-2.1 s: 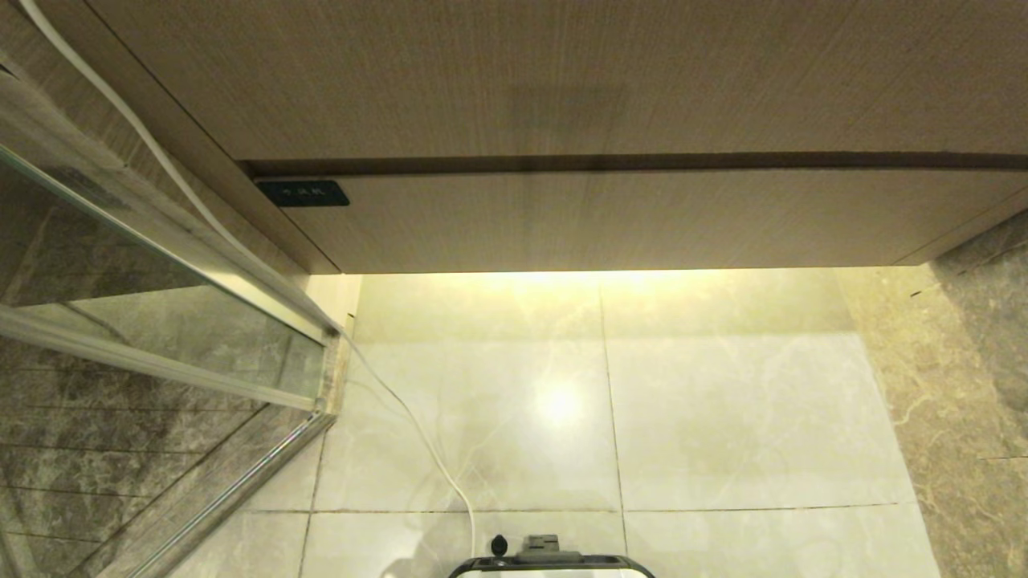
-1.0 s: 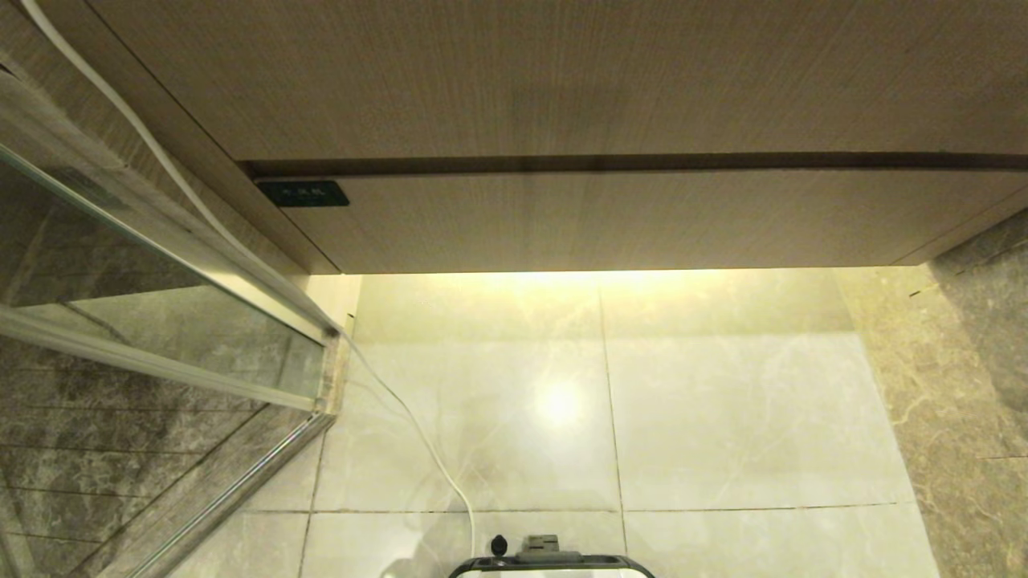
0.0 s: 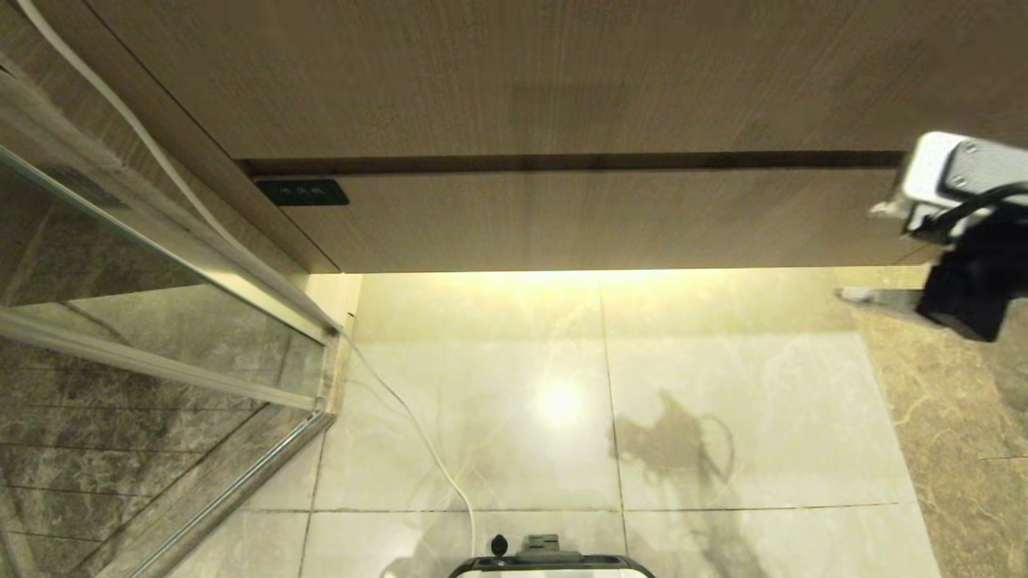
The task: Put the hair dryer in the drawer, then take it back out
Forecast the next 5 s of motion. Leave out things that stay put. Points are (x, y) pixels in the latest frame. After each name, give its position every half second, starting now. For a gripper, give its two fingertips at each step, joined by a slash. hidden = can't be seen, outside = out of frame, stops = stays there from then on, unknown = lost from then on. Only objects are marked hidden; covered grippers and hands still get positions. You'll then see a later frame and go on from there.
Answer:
wooden drawer: (630, 218) (630, 218) (630, 218) (630, 218) (630, 220) (630, 232) (630, 247) (630, 258) (630, 271) (630, 289) (632, 309)
robot's right gripper: (837, 294)/(869, 215) (719, 249)/(754, 166) (704, 237)/(736, 157) (691, 235)/(720, 158) (696, 252)/(719, 179) (711, 252)/(721, 210) (713, 254)/(721, 222) (721, 267)/(729, 237) (735, 303)/(750, 244) (757, 340)/(774, 262) (794, 371)/(814, 279)

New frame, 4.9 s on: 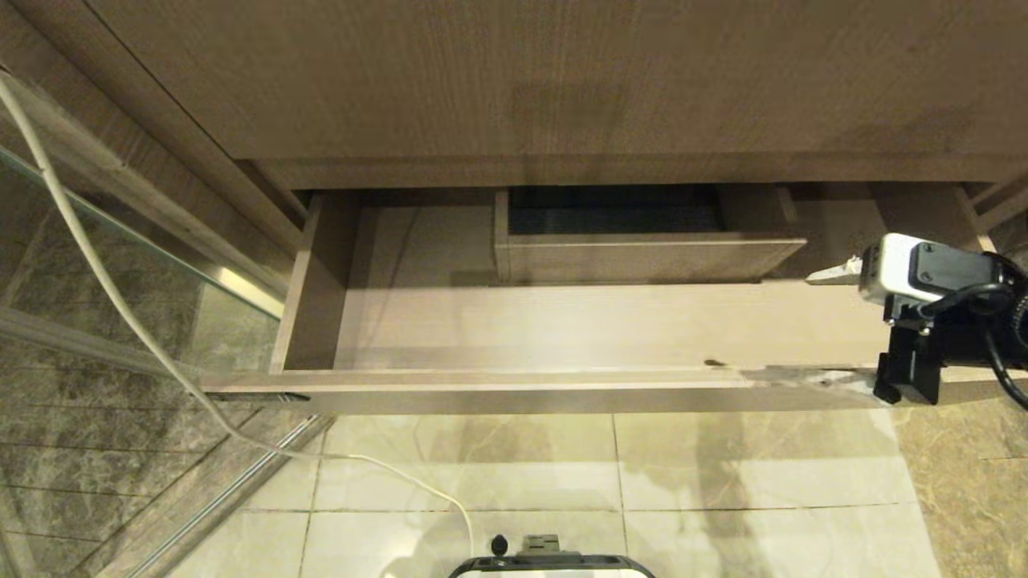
wooden drawer: (631, 305) (633, 333) (636, 363) (636, 363) (636, 363) (636, 363) (636, 363) (636, 363) (637, 366) (636, 376) (629, 383)
robot's right gripper: (789, 372)/(806, 281) (852, 350)/(872, 301) (924, 316)/(926, 314) outside outside outside stops

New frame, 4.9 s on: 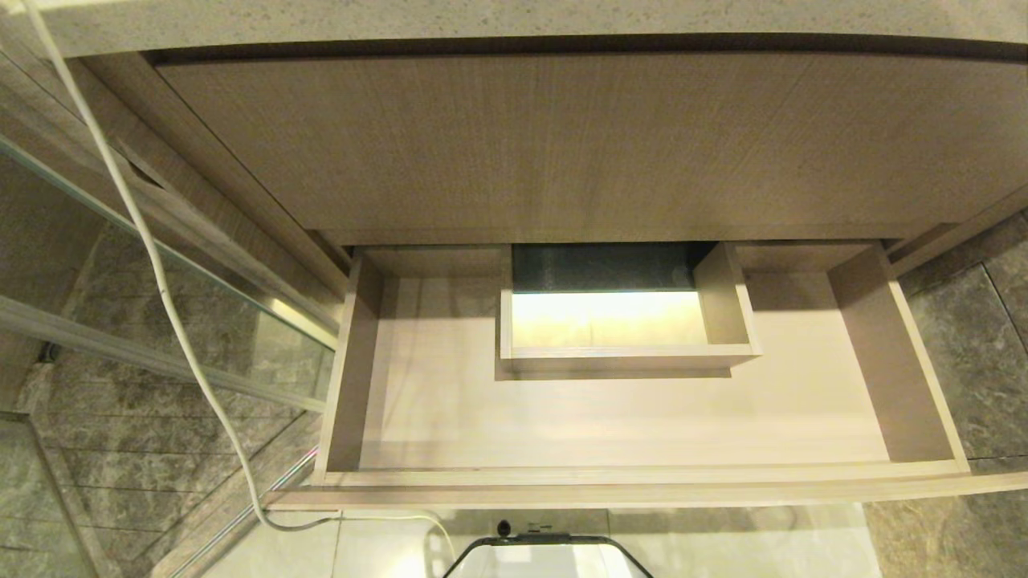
wooden drawer: (631, 380) (623, 389) (617, 395) (613, 399) (609, 400) (612, 410) (618, 450) (620, 495) (623, 540) (626, 564) (626, 568)
white hair dryer: hidden (673, 4) (649, 61) (640, 94) (632, 116) (634, 131) (647, 178) (661, 241) (674, 314) (680, 344) (681, 348)

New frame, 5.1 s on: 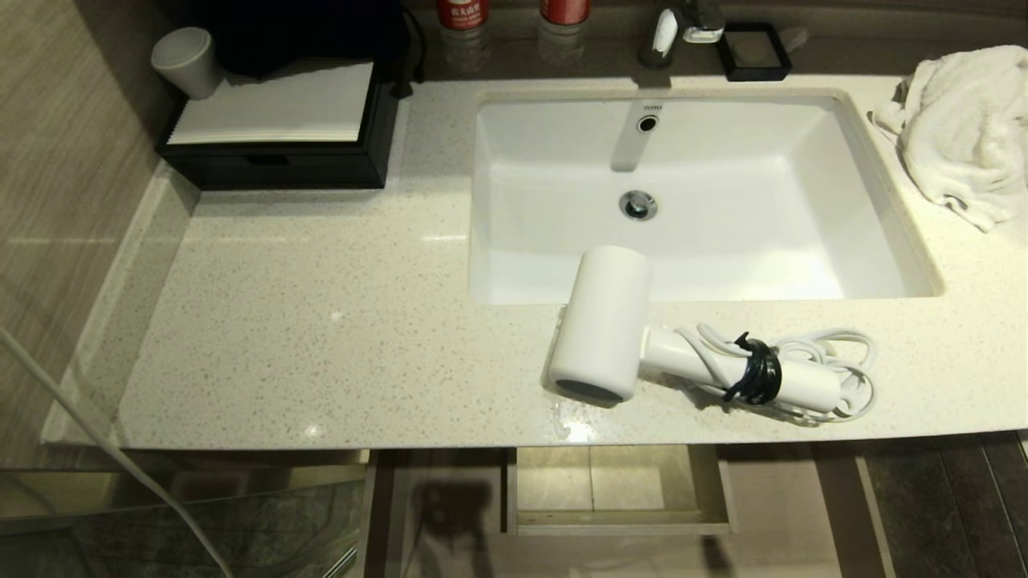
robot's right gripper: outside outside outside (908, 391)/(853, 266) (856, 386)/(817, 264) (865, 427)/(845, 290) (769, 429)/(775, 301) (706, 417)/(718, 298) (653, 404)/(672, 295) (625, 397)/(648, 295) (632, 373)/(644, 321)

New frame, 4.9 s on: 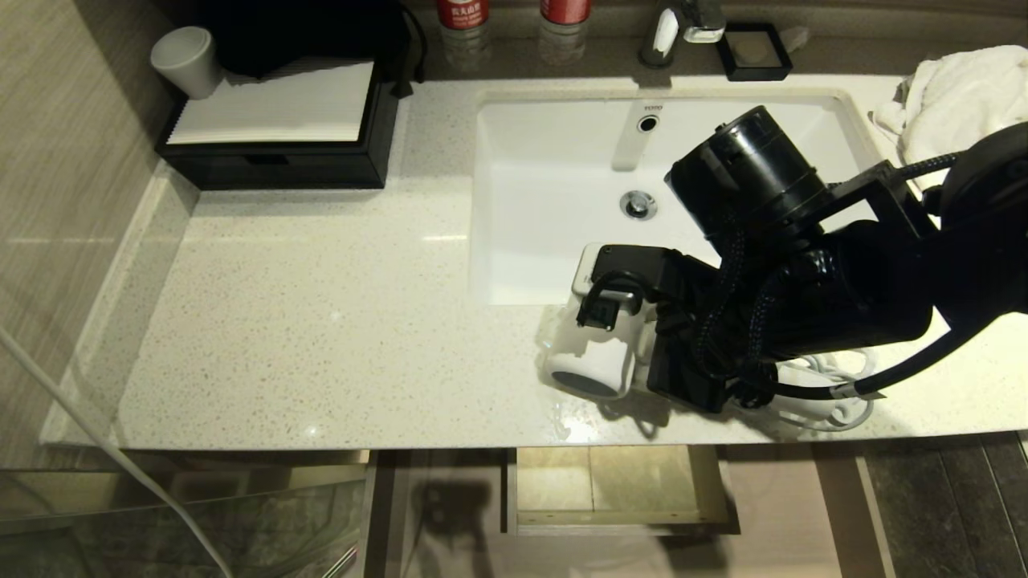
wooden drawer: (626, 568) (626, 568) (626, 568) (626, 567) (626, 563) (623, 518) (619, 471) (615, 431) (614, 413) stops
white hair dryer: (679, 352) (724, 345) (813, 315) (901, 294) (963, 304) (1015, 318) hidden hidden hidden hidden hidden
robot's right gripper: (629, 376)/(642, 317) (676, 361)/(685, 323) (766, 331)/(781, 295) (857, 320)/(878, 283) (910, 332)/(935, 293) (973, 357)/(1002, 317) outside outside outside outside outside

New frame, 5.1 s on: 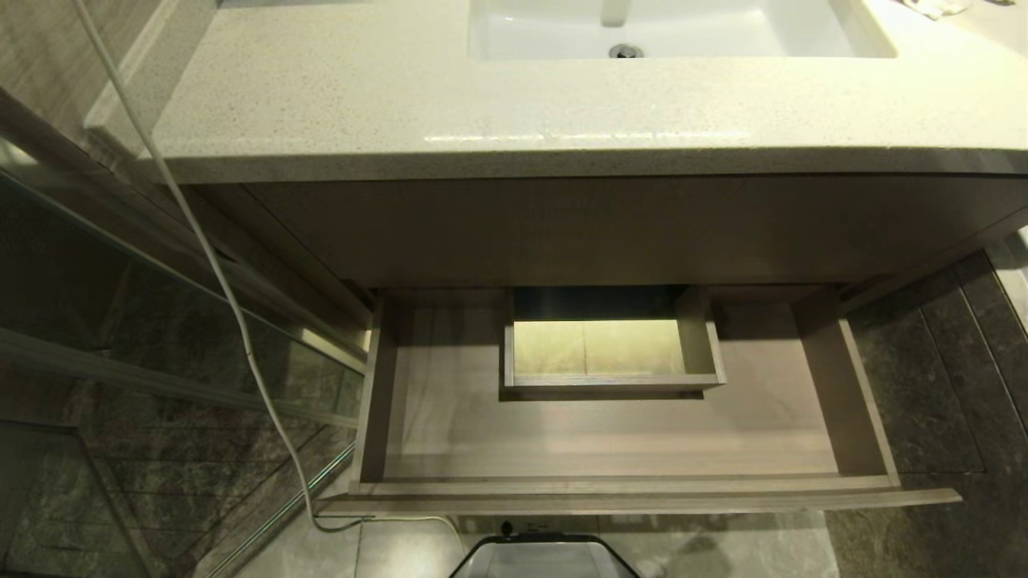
wooden drawer: (620, 406) (626, 400) (632, 394) (637, 388) (639, 383) stops
white hair dryer: hidden hidden hidden hidden hidden (1022, 401) (983, 357) (930, 328) (892, 343) (877, 345) (869, 344)
robot's right gripper: outside outside outside outside outside outside (939, 346)/(976, 334) (896, 322)/(928, 313) (864, 330)/(891, 321) (836, 340)/(870, 329) (846, 329)/(902, 310)

